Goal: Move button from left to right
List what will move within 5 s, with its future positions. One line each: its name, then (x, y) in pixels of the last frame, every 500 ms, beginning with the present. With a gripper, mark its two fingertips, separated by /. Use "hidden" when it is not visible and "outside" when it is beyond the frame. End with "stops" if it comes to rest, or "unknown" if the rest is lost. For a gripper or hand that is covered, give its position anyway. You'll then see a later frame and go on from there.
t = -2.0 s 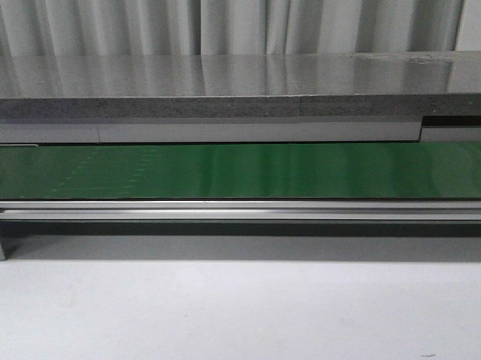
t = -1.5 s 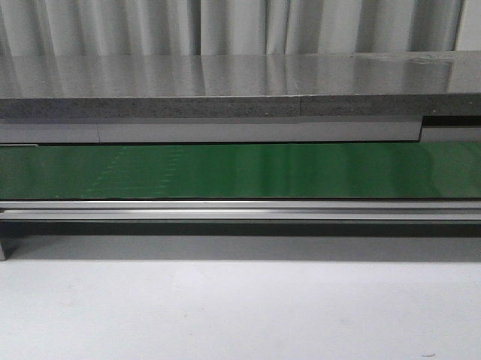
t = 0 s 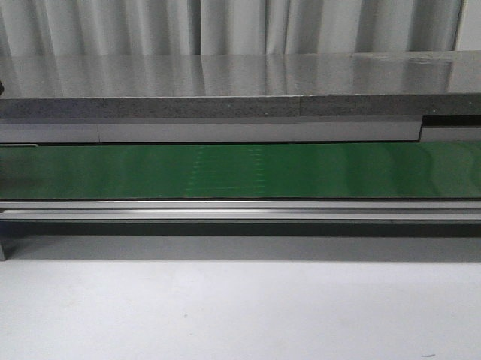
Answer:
yellow push button with black body: hidden (3, 155) (14, 162) (35, 165) (66, 165) (101, 165) (137, 165) (170, 165) (205, 165) (242, 165) (282, 165)

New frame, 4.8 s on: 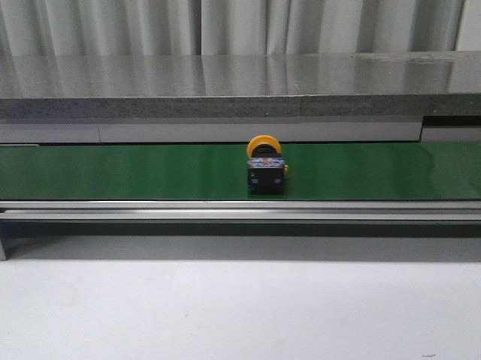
yellow push button with black body: (266, 165) (304, 164) (343, 164) (382, 164) (420, 164) (416, 161) (464, 89) hidden hidden hidden hidden
robot's right gripper: outside outside outside (387, 122)/(450, 126) (379, 156)/(440, 159) (398, 180)/(433, 180) (442, 101)/(478, 99) outside outside outside outside

